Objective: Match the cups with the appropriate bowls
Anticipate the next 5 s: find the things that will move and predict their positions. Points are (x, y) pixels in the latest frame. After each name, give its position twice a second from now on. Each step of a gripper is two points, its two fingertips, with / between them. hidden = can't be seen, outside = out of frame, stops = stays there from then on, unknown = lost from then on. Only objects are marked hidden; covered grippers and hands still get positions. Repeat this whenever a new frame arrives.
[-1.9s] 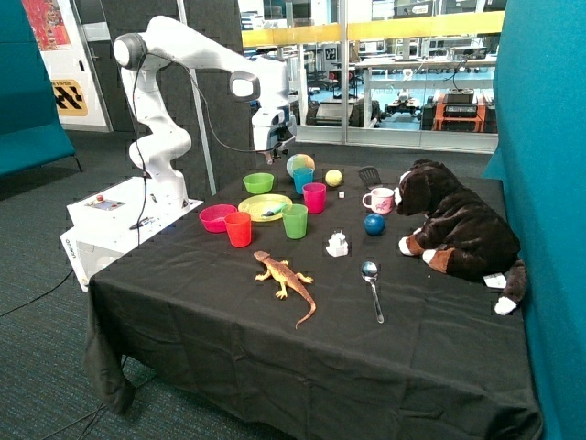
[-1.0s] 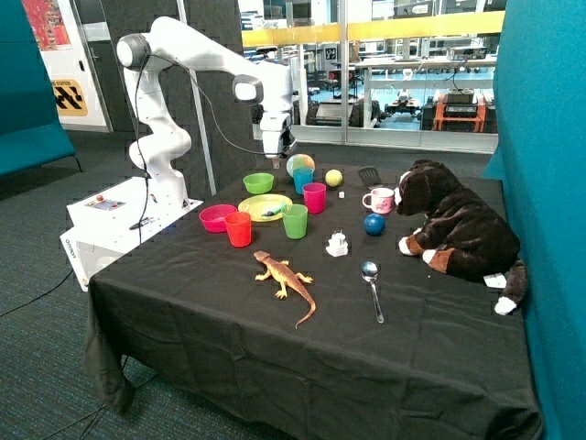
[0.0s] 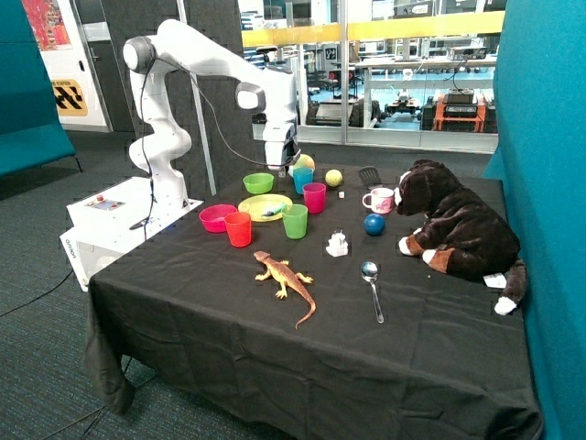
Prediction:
gripper: (284, 176)/(286, 173) (287, 184)/(290, 180) (288, 191)/(291, 186) (289, 196)/(292, 191) (289, 203)/(292, 198) (292, 205)/(295, 200) (295, 207)/(297, 202) (294, 211)/(297, 206) stops

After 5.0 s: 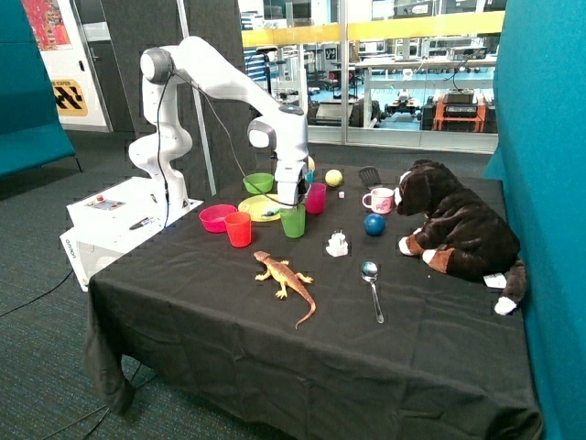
green plastic cup: (293, 221) (293, 219) (290, 210) (286, 198) (281, 186) (277, 177) (276, 172) (275, 167) (267, 165) (261, 161) (258, 154)
gripper: (295, 210)/(295, 209) (295, 208)/(295, 208) (293, 199)/(293, 199) (287, 187)/(288, 187) (282, 175)/(282, 174) (278, 168)/(278, 168) (275, 164)/(275, 163) (275, 157)/(275, 157) (266, 158)/(266, 157) (261, 154)/(261, 154) (259, 147)/(259, 146)

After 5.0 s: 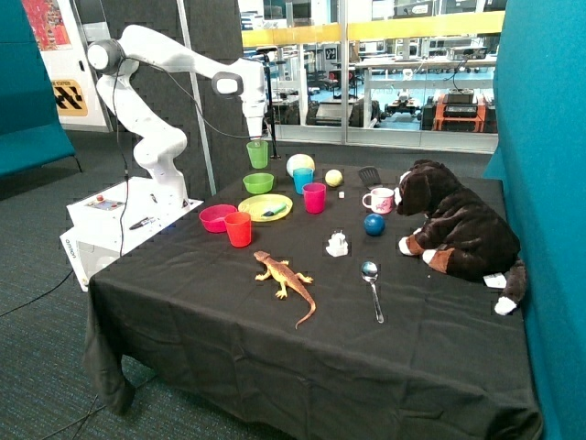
green plastic cup: (258, 154) (255, 161) (251, 168) (254, 170) (255, 173) (255, 176) stops
gripper: (259, 147)/(259, 146) (249, 160)/(250, 160) (252, 160)/(252, 160) (257, 160)/(257, 160) (257, 165)/(257, 165) (256, 168)/(256, 168) (257, 169)/(257, 169) (258, 169)/(258, 168) (259, 170)/(259, 167) (260, 169)/(260, 165) (264, 159)/(264, 156)

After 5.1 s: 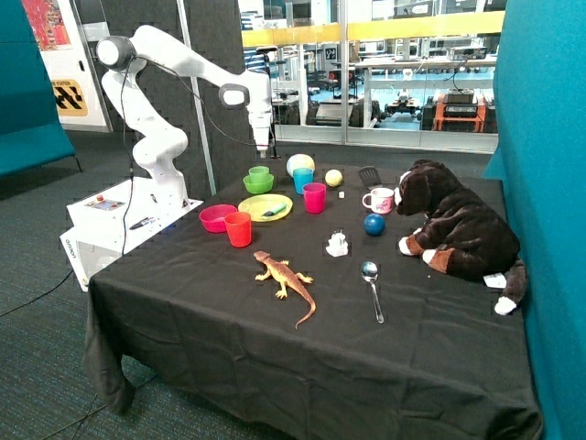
gripper: (265, 157)/(264, 154) (267, 154)/(268, 151) (268, 157)/(274, 152) (273, 161)/(279, 156) (279, 168)/(288, 162) (281, 173)/(291, 167) (285, 176)/(295, 170) (289, 181)/(299, 175) (294, 183)/(302, 177) (298, 185)/(305, 178) (300, 188)/(309, 182)

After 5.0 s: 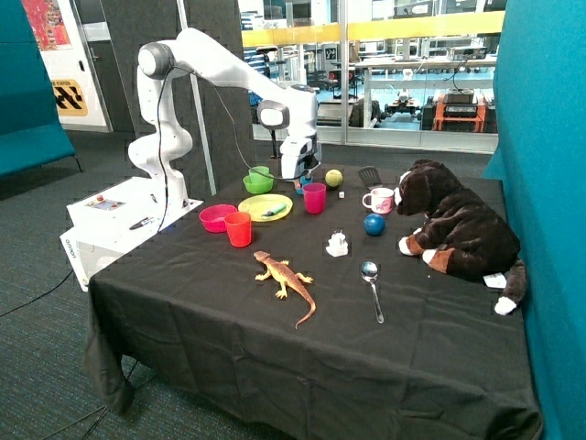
pink plastic cup: (314, 198) (314, 198) (314, 198) (314, 198) (314, 198) (313, 198) (312, 198) (307, 195) (302, 192) (297, 189) (281, 184)
gripper: (300, 188)/(309, 182) (307, 192)/(315, 185) (310, 195)/(318, 189) (310, 200)/(318, 194) (309, 200)/(314, 197) (307, 201)/(311, 198) (307, 200)/(308, 199) (307, 199)/(307, 199) (302, 195)/(302, 195) (291, 190)/(292, 189) (274, 185)/(274, 185)

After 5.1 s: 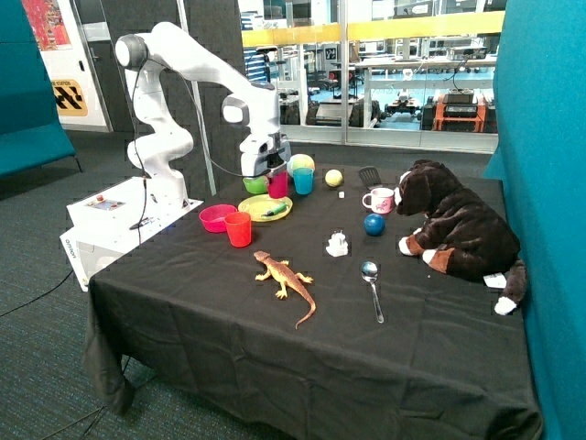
pink plastic cup: (277, 183) (259, 182) (244, 185) (232, 189) (222, 192) (214, 197) (213, 204) (216, 208) stops
gripper: (269, 184)/(270, 184) (251, 183)/(252, 183) (237, 185)/(237, 185) (223, 188)/(224, 188) (212, 191)/(212, 191) (205, 198)/(205, 197) (204, 204)/(204, 203) (207, 209)/(207, 209) stops

